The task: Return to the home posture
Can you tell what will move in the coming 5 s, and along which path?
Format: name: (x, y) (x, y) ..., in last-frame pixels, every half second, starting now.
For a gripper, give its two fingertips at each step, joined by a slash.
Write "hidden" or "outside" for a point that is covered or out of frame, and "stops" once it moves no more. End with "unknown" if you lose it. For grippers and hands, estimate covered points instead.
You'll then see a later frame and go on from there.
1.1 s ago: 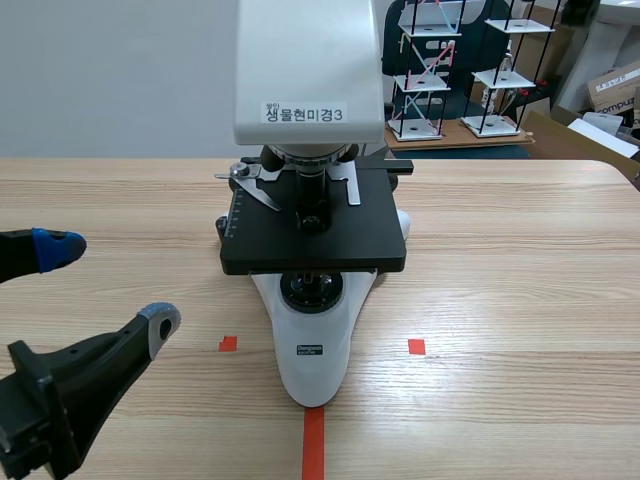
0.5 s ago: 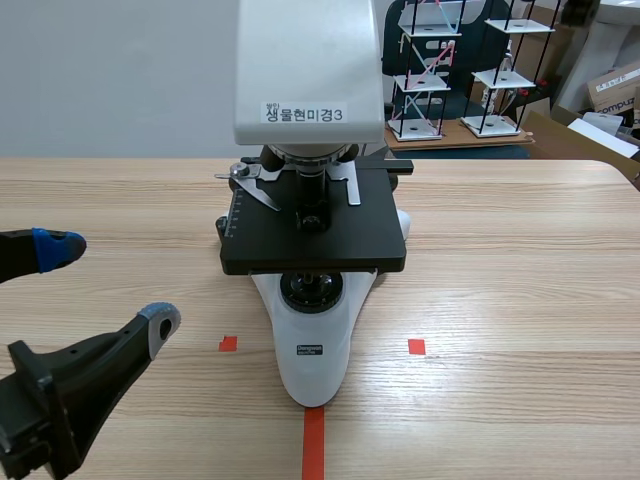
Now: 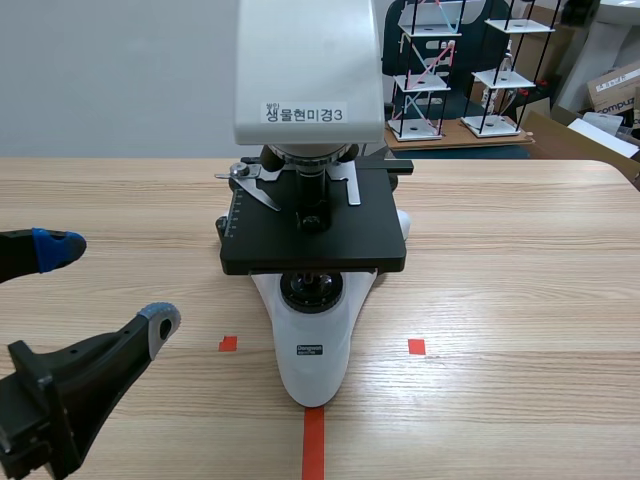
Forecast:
robot's right gripper: outside outside outside (505, 207)/(583, 150) (484, 286)/(572, 210) (485, 259)/(580, 182) (475, 267)/(588, 176) stops

